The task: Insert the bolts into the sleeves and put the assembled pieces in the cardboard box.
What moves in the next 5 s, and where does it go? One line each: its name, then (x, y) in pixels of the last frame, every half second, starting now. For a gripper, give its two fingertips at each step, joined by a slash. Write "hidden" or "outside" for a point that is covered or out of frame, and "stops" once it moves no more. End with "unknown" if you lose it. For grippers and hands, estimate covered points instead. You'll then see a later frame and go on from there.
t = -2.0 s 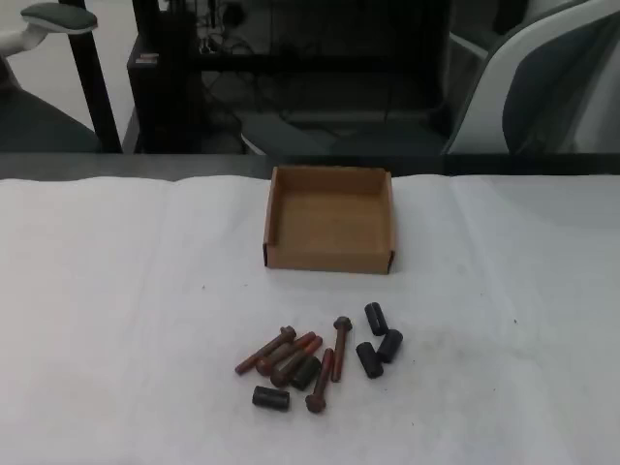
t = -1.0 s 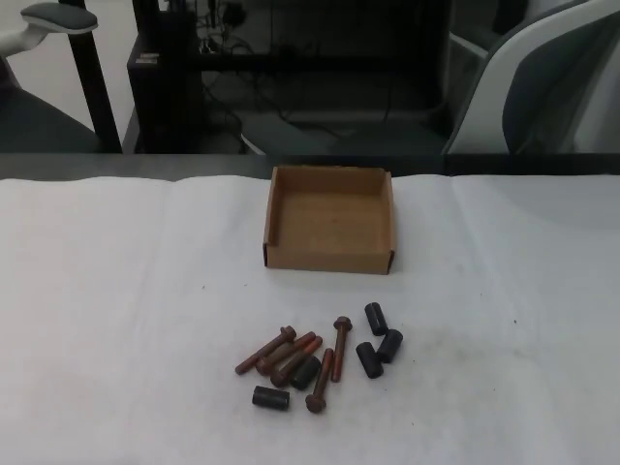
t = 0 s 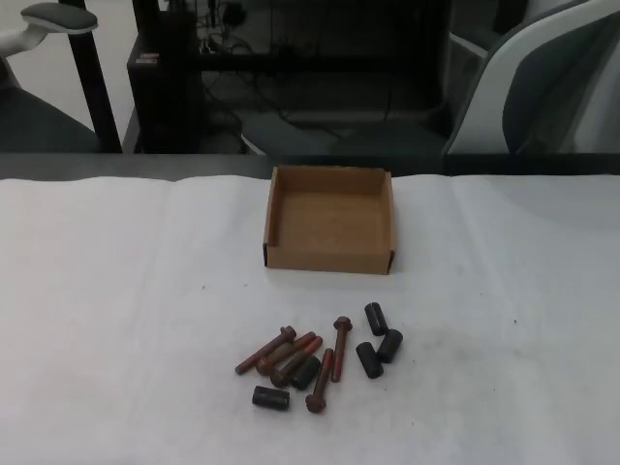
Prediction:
robot's left gripper: outside outside outside outside outside/(19, 410) outside/(15, 389) outside/(15, 387) outside/(12, 380) outside/(10, 375) outside/(6, 370) outside/(3, 360)
robot's right gripper: outside outside outside outside (540, 329)/(547, 329) (376, 345)/(407, 338) (341, 356)/(391, 335) (337, 375)/(380, 346) (353, 373)/(395, 346) (358, 389)/(400, 362) (343, 408)/(384, 378)

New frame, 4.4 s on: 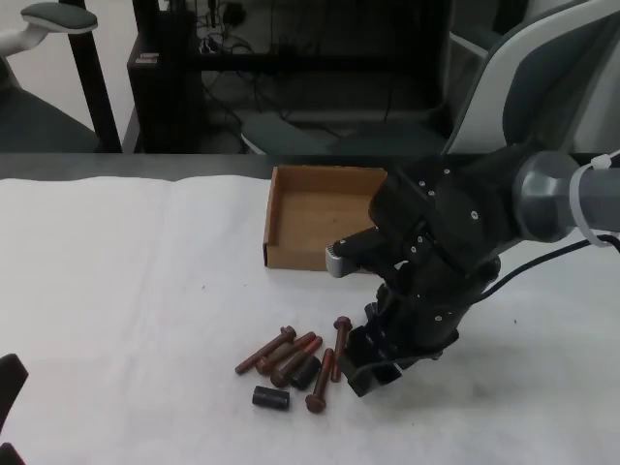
black cylindrical sleeve: hidden hidden hidden hidden hidden (365, 368) (357, 356) (356, 320) (378, 310) (416, 315) (443, 316)
robot's left gripper: outside/(7, 375) outside/(3, 360) outside/(3, 360) outside/(1, 359) outside outside outside outside/(2, 347) (73, 297)/(101, 310) (215, 287)/(235, 304) (227, 309)/(258, 339)
robot's right gripper: (358, 386)/(400, 359) (346, 406)/(387, 376) (335, 396)/(376, 367) (334, 380)/(369, 354) (333, 386)/(367, 360) (353, 388)/(368, 377) (344, 387)/(359, 377) (344, 320)/(360, 310) (375, 314)/(393, 304) (422, 323)/(440, 312) (440, 312)/(458, 303)

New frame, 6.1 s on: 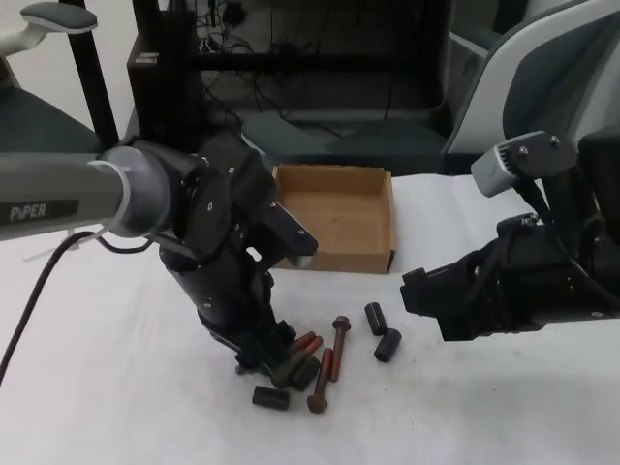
black cylindrical sleeve: (416, 291) (415, 292) (415, 292) (415, 292) (412, 288) (409, 283) (368, 256) (345, 230) (332, 215) (321, 203) (311, 191)
rusty hex bolt: (266, 350) (266, 350) (266, 350) (259, 343) (275, 281) (299, 205) (302, 143) (284, 110) (289, 106) (298, 109) (308, 112)
robot's left gripper: (246, 322)/(280, 367) (256, 292)/(291, 337) (251, 310)/(284, 355) (263, 327)/(276, 346) (255, 307)/(263, 313) (294, 201)/(303, 203) (309, 131)/(317, 131) (282, 94)/(290, 93) (302, 93)/(308, 91) (308, 100)/(314, 97) (309, 101)/(315, 98)
robot's right gripper: (411, 297)/(428, 287) (411, 297)/(427, 288) (411, 297)/(427, 288) (411, 297)/(427, 288) (411, 297)/(427, 288) (409, 299)/(424, 289) (363, 260)/(377, 253) (343, 233)/(356, 227) (316, 213)/(327, 210) (306, 200)/(317, 196) (304, 193)/(315, 187)

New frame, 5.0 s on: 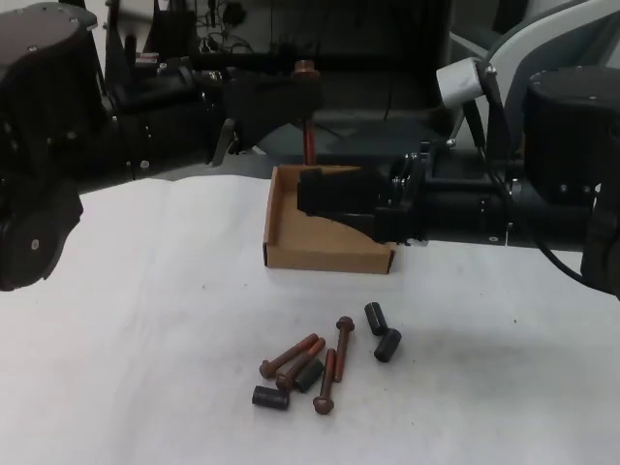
black cylindrical sleeve: (311, 191) (310, 182) (310, 168) (316, 159) (325, 167) (326, 167) (328, 167) (338, 195) (325, 188) (311, 186) (317, 207)
rusty hex bolt: (308, 112) (306, 106) (308, 108) (312, 109) (324, 123) (326, 143) (329, 163) (341, 203) (328, 197) (313, 194) (319, 214)
robot's left gripper: (309, 101)/(315, 98) (309, 97)/(314, 95) (311, 99)/(317, 96) (311, 98)/(316, 97) (330, 119)/(336, 119) (336, 132)/(343, 132) (302, 130)/(347, 126) (245, 98)/(287, 86) (141, 42)/(158, 36) (45, 135)/(77, 146) (39, 135)/(71, 150)
robot's right gripper: (304, 193)/(315, 187) (304, 183)/(315, 177) (304, 167)/(316, 162) (311, 157)/(324, 155) (320, 160)/(331, 158) (323, 161)/(334, 159) (322, 151)/(334, 149) (330, 191)/(343, 187) (311, 199)/(325, 197) (303, 179)/(318, 177) (312, 206)/(327, 206)

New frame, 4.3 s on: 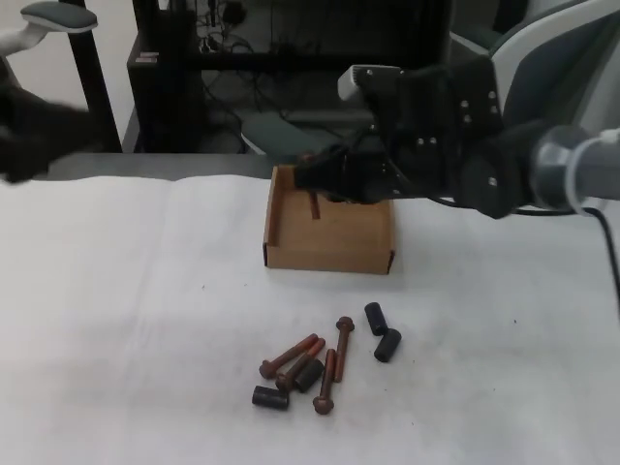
black cylindrical sleeve: (309, 177) (314, 198) (319, 215) stops
rusty hex bolt: (311, 186) (316, 206) (321, 222) stops
robot's left gripper: (70, 118)/(97, 126) (40, 135)/(72, 150) (39, 135)/(71, 150) (38, 135)/(71, 150) (38, 134)/(70, 148) (56, 128)/(88, 145) (74, 132)/(106, 150) (73, 134)/(105, 151) outside/(40, 135) stops
robot's right gripper: (303, 175)/(319, 173) (308, 187)/(323, 186) (312, 209)/(329, 208) (306, 209)/(338, 208) (324, 176)/(358, 173) (353, 253)/(389, 255) (324, 311)/(364, 312) (335, 316)/(376, 316) (328, 341)/(367, 340) (319, 339)/(357, 341) (340, 329)/(361, 332)

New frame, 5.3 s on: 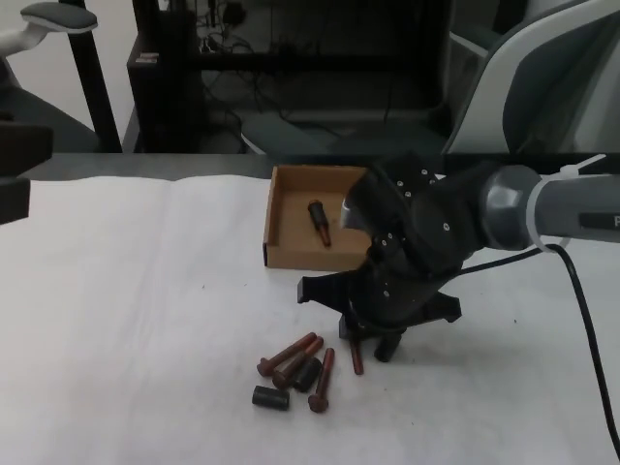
rusty hex bolt: (354, 342) (352, 339) (372, 331) (397, 319) (413, 305) (410, 307) (406, 312) (402, 318) stops
robot's left gripper: outside/(40, 138) outside/(39, 137) outside/(39, 138) (48, 128)/(83, 156) (227, 283)/(245, 320) (251, 334)/(270, 399) (251, 364)/(249, 435) (257, 364)/(254, 430) (283, 388)/(277, 447) (279, 388)/(273, 447) (277, 393)/(272, 450)
robot's right gripper: (345, 332)/(360, 333) (344, 332)/(354, 332) (351, 296)/(362, 297) (412, 317)/(422, 317) (410, 284)/(420, 283) (402, 285)/(411, 284) (394, 293)/(402, 291) (391, 298)/(399, 295) stops

